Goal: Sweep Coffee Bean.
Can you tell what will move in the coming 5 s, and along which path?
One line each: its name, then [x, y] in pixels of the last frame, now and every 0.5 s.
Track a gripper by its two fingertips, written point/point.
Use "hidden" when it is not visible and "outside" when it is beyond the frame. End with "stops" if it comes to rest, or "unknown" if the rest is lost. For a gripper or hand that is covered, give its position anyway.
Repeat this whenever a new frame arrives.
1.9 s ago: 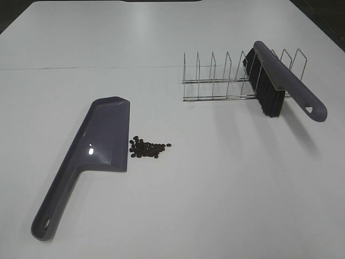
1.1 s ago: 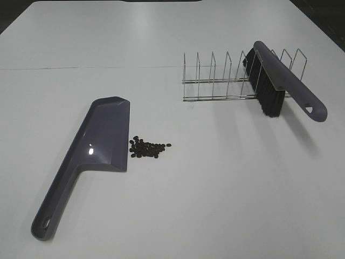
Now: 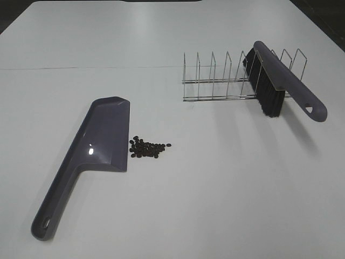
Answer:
left gripper: outside outside outside outside outside outside outside outside [14, 169]/[61, 172] [27, 180]/[72, 186] [38, 184]/[78, 192]

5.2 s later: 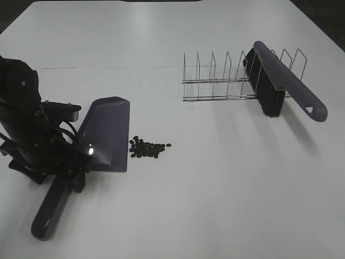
left gripper: [41, 183]/[79, 192] [50, 182]/[69, 189] [47, 180]/[65, 188] stops
right gripper: outside outside outside outside outside [287, 40]/[328, 32] [270, 65]/[302, 58] [266, 84]/[294, 80] [265, 79]/[285, 75] [266, 81]/[284, 77] [268, 82]/[284, 77]

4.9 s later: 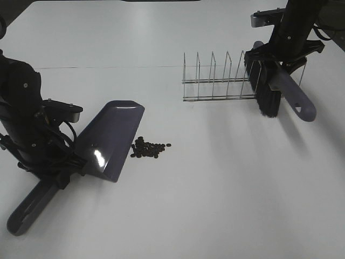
gray dustpan: [84, 158] [84, 158] [84, 158] [81, 159] [75, 155] [82, 147] [82, 150] [82, 153] stops
gray brush with black bristles: [276, 83] [283, 73] [299, 59] [323, 60] [297, 108] [268, 133] [225, 144] [183, 154] [148, 154] [133, 149] [123, 131]
dark coffee beans: [147, 148] [147, 148] [147, 148] [147, 148] [147, 148] [147, 148] [147, 148] [146, 148] [135, 150] hidden hidden
left gripper: [46, 181]/[64, 189] [46, 181]/[64, 189] [46, 181]/[63, 189] [41, 182]/[59, 190] [32, 177]/[49, 185] [44, 166]/[59, 174] [44, 170]/[59, 178] [44, 173]/[59, 181] [42, 174]/[57, 183] stops
right gripper: [267, 83]/[284, 78] [272, 76]/[290, 69] [289, 61]/[309, 51] [314, 61]/[336, 50] [283, 108]/[304, 99] [247, 132]/[264, 124] [205, 141]/[222, 133] [164, 149]/[181, 141] [130, 147]/[150, 142] [118, 142]/[137, 139] [110, 123]/[129, 119]

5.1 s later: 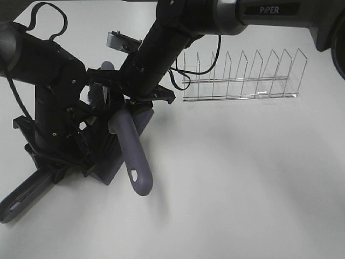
gray dustpan: [82, 154] [80, 154] [73, 154] [76, 155] [80, 155] [81, 154] [82, 154] [82, 154] [82, 154] [82, 154] [86, 151]
gray brush with black bristles: [121, 128] [155, 101] [189, 79] [248, 105] [291, 125] [305, 121] [299, 111] [289, 96] [277, 86] stops
dark coffee beans: hidden [89, 150] [80, 150] [82, 150] [84, 150] [85, 150] [86, 150] [86, 150] [86, 150] [86, 150] [89, 148]
left gripper: [42, 174]/[56, 183] [39, 175]/[55, 184] [33, 178]/[50, 185] [38, 180]/[57, 186] [43, 181]/[62, 186] [43, 180]/[63, 186] [44, 180]/[65, 186] [45, 180]/[65, 186] [45, 180]/[65, 186] [45, 180]/[65, 186] [50, 177]/[71, 182]
right gripper: [109, 120]/[128, 117] [141, 98]/[160, 90] [171, 78]/[193, 66] [229, 106]/[253, 92] [276, 126]/[298, 115] [296, 122]/[317, 112] [290, 112]/[310, 104] [276, 95]/[294, 88] [267, 85]/[284, 79] [265, 84]/[282, 79] [262, 73]/[287, 68]

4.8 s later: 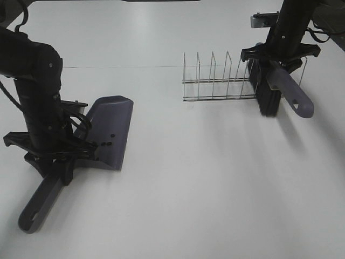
gray dustpan: [83, 154] [91, 147] [96, 144] stops
gray brush with black bristles: [277, 83] [278, 93] [279, 97] stops
dark coffee beans: [87, 149] [93, 145] [96, 144] stops
left gripper: [46, 180]/[67, 185] [56, 174]/[77, 178] [63, 170]/[94, 172] [58, 137]/[97, 137] outside outside outside outside outside outside outside
right gripper: [263, 81]/[282, 77] [260, 59]/[293, 56] [263, 20]/[303, 18] [279, 9]/[323, 8] outside outside outside outside outside outside outside

